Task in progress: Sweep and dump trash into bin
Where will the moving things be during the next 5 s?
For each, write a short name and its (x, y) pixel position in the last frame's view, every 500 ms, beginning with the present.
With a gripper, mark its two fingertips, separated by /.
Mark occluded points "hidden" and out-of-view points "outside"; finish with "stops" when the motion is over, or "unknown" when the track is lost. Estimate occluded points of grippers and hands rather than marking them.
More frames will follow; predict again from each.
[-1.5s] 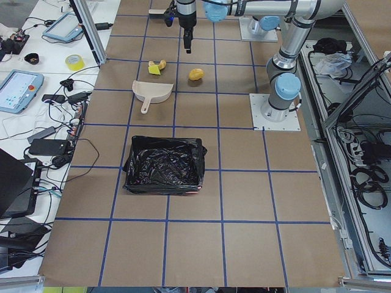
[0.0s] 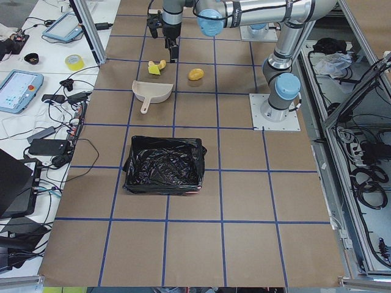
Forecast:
hand brush with black bristles: (165, 13) (165, 13) (165, 13) (165, 13) (165, 13) (165, 14) (164, 17) (163, 19) (164, 29) (165, 41) (167, 52)
robot's left gripper: (172, 63)/(168, 49) (173, 70)/(160, 60) (171, 77)/(155, 70) (156, 83)/(138, 80) (156, 96)/(139, 95) (158, 102)/(142, 102) (156, 103)/(140, 103) (157, 105)/(141, 105) (152, 106)/(146, 106) (148, 103)/(142, 102) (149, 99)/(144, 99)
robot's right gripper: (176, 7)/outside (179, 15)/(179, 7) (182, 15)/(181, 10) (180, 14)/(180, 8) (179, 13)/(179, 10) (179, 13)/(179, 11) (177, 9)/(177, 7) (177, 16)/(177, 14) (181, 36)/(182, 34) (184, 50)/(185, 47) (185, 53)/(187, 50)

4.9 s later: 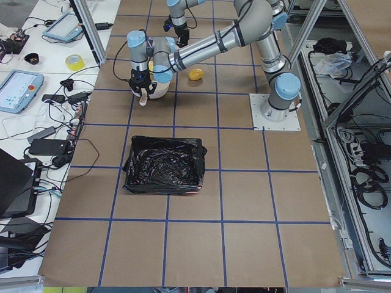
beige dustpan: (150, 88) (151, 87) (151, 86) (152, 85) (152, 85) (152, 85) (153, 83) (161, 83) (174, 84) (188, 86) (193, 88)
hand brush with black bristles: (167, 52) hidden hidden hidden hidden hidden (175, 35) hidden hidden hidden hidden
yellow and green sponge: (155, 70) hidden hidden hidden (148, 88) (149, 87) (150, 85) (158, 85) (171, 87) (185, 89) (191, 90)
curved croissant piece: (158, 65) hidden hidden hidden (148, 84) (148, 84) (149, 82) (157, 81) (171, 83) (185, 84) (188, 86)
robot's left gripper: (149, 99)/(143, 99) (152, 98)/(147, 99) (152, 99)/(147, 99) (152, 99)/(146, 99) (152, 99)/(146, 99) (152, 99)/(146, 99) (151, 96)/(146, 97) (156, 97)/(150, 97) (173, 99)/(167, 99) (191, 99)/(185, 99) (199, 102)/(193, 102)
robot's right gripper: (185, 53)/(187, 50) (185, 55)/(187, 52) (184, 62)/(185, 60) (176, 71)/(177, 69) (172, 73)/(173, 71) (173, 65)/(173, 63) (180, 44)/(180, 41) (193, 35)/(194, 32) (208, 38)/(209, 35) (216, 49)/(218, 46) (219, 63)/(221, 60)

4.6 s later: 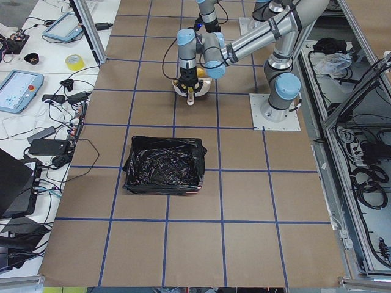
beige dustpan: (192, 87) (193, 88) (195, 90) (195, 91) (195, 91) (194, 90) (193, 89) (192, 87) (183, 75) (175, 82) (167, 93)
hand brush with black bristles: hidden hidden hidden (193, 74) (190, 76) (187, 71) (183, 60) (180, 49) (169, 19) (167, 13) (166, 12)
yellow and green sponge: (189, 89) (191, 91) (193, 93) (194, 94) (194, 94) (193, 93) (192, 92) (191, 90) (181, 78) hidden hidden
curved croissant piece: (189, 85) (188, 86) (187, 88) (187, 88) (186, 88) (186, 87) (185, 86) (185, 84) (174, 70) (164, 77) (154, 88)
orange-yellow bread roll: (196, 74) (194, 76) (191, 78) (189, 80) (188, 81) (187, 82) (186, 80) (186, 78) (173, 65) (165, 70) (157, 80)
robot's left gripper: (195, 99)/(189, 99) (199, 103)/(193, 103) (199, 104)/(193, 104) (198, 104)/(192, 104) (198, 104)/(192, 104) (197, 104)/(192, 104) (197, 103)/(191, 103) (195, 101)/(189, 101) (187, 90)/(181, 90) (175, 85)/(168, 86) (168, 107)/(160, 106)
robot's right gripper: (217, 52)/(219, 49) (218, 67)/(220, 65) (216, 74)/(217, 71) (212, 77)/(213, 75) (208, 78)/(209, 76) (207, 76)/(207, 74) (206, 71)/(206, 69) (199, 50)/(199, 47) (186, 21)/(186, 18) (181, 10)/(181, 7) (180, 12)/(180, 10)

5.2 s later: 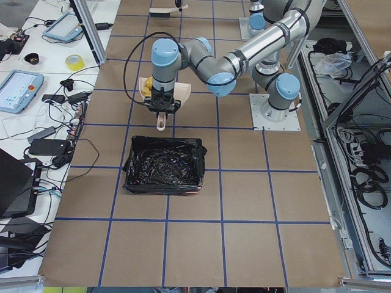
beige dustpan: (164, 98) (161, 119) (158, 140) (151, 153) (139, 159) (129, 158) (119, 156) (118, 141) (118, 124) (123, 110) (130, 98)
yellow and green sponge: hidden hidden hidden hidden (146, 169) (150, 167) (156, 165) (159, 170) (161, 177) (162, 180) (162, 180)
curved croissant piece: (150, 92) hidden hidden hidden (152, 163) (153, 165) (155, 167) (157, 165) (159, 162) stops
orange-yellow bread roll: (153, 84) hidden hidden hidden (165, 153) (171, 155) (179, 157) stops
robot's left gripper: (166, 116)/(158, 116) (161, 141)/(153, 140) (154, 165)/(145, 163) (142, 184)/(134, 181) (124, 185)/(116, 180) (111, 179)/(104, 172) (95, 164)/(90, 155) (96, 154)/(92, 145) (96, 136)/(92, 127) (98, 108)/(93, 101) (108, 103)/(102, 98)
robot's right gripper: (180, 12)/(180, 10) (181, 13)/(181, 10) (182, 13)/(182, 11) (182, 14)/(182, 10) (180, 12)/(181, 5) outside outside outside outside outside outside

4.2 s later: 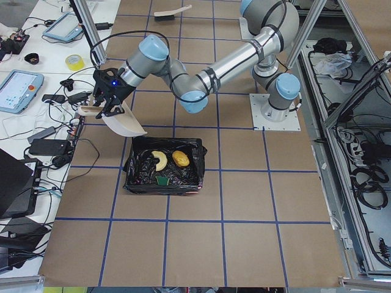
beige dustpan: (119, 117) (126, 105) (133, 93) (137, 89) (140, 88) (144, 88) (147, 89) (149, 90) stops
robot's left gripper: (96, 121)/(92, 114) (101, 105)/(95, 98) (117, 100)/(111, 96) (135, 96)/(129, 94) (141, 98)/(135, 98) (143, 102)/(137, 102) (144, 103)/(138, 103) (148, 105)/(142, 104) stops

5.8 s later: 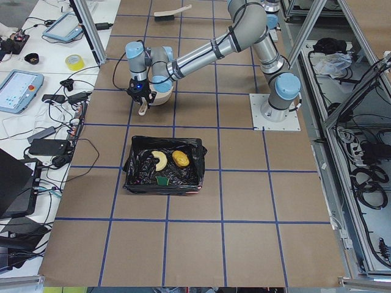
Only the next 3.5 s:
robot's left gripper: (148, 109)/(143, 108) (151, 109)/(140, 108) (146, 99)/(132, 93) (143, 78)/(133, 68) (157, 64)/(150, 52) (164, 61)/(159, 48) (175, 57)/(176, 44) (179, 57)/(180, 44)

